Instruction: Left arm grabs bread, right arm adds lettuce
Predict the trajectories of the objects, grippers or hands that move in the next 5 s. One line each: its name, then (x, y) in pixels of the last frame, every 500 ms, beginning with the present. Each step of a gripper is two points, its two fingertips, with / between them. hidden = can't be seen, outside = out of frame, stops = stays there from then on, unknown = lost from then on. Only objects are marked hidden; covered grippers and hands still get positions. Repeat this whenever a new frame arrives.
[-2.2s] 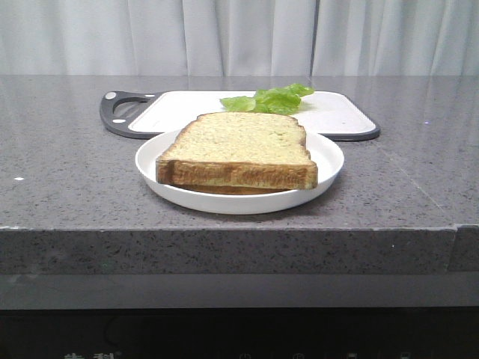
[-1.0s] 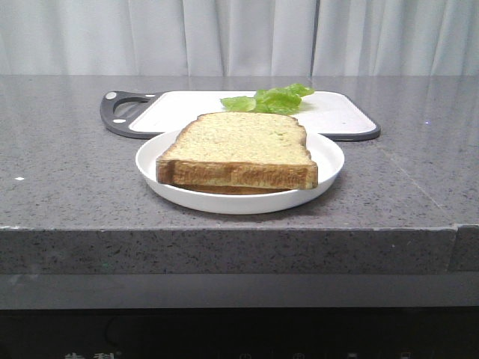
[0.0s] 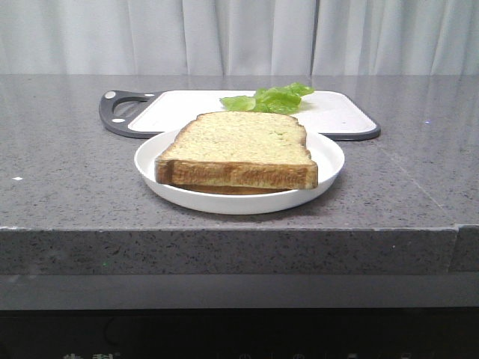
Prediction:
pale bread slice with dark crust: (237, 151) (237, 151) (237, 151) (237, 151) (237, 151) (237, 151) (237, 151) (238, 147) (238, 141) (232, 124) (198, 66)
robot's left gripper: outside outside outside outside (142, 30)/outside (202, 86)/(234, 66) (216, 109)/(247, 90) (221, 123)/(251, 105) (235, 114)/(241, 110) (241, 32)/(245, 28) outside

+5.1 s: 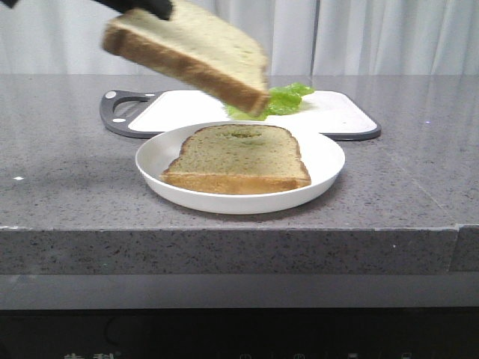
pale bread slice with dark crust: (192, 55) (103, 63) (86, 65) (85, 65) (83, 68) (82, 69) (82, 69) (82, 69) (82, 67) (82, 64) (82, 61)
green lettuce leaf: (268, 102) (268, 102) (268, 102) (268, 102) (268, 102) (268, 102) (268, 102) (266, 97) (262, 72) (263, 26) (264, 4)
robot's right gripper: outside outside outside (410, 20)/(449, 28) (314, 37)/(340, 55) (296, 81)/(318, 100) (287, 80)/(307, 102) (290, 86)/(297, 94) (283, 68)/(284, 69) outside outside

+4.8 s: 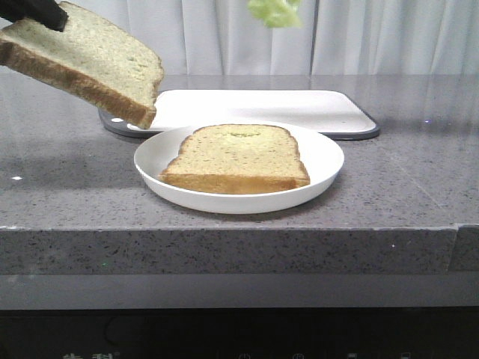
pale bread slice with dark crust: (82, 63) (82, 59) (76, 57) (74, 57) (74, 57) (74, 57) (74, 57) (74, 57) hidden hidden hidden
green lettuce leaf: (269, 2) (256, 7) (244, 51) (233, 89) (234, 117) (237, 141) stops
bread slice with golden crust: (237, 162) (237, 162) (237, 162) (237, 162) (233, 164) (228, 168) stops
robot's right gripper: outside outside outside (269, 37)/(270, 39) (273, 104)/(273, 106) (272, 93)/(292, 124) (290, 52)/(315, 78) (317, 66)/(317, 66) (390, 60)/(390, 60) outside outside

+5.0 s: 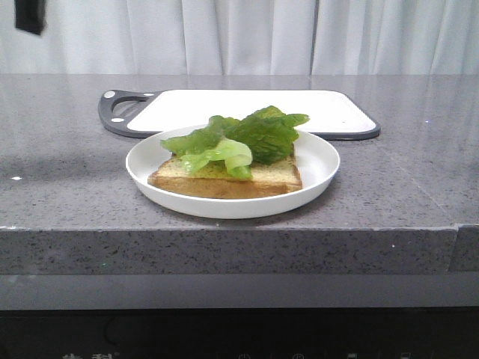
pale bread slice with dark crust: hidden (210, 102) (220, 112) (223, 120) stops
robot's left gripper: outside (199, 45)/(200, 40) (214, 82)/(217, 74) (195, 116)/(219, 66) (147, 56)/(155, 37) (101, 66)/(101, 66) outside outside stops

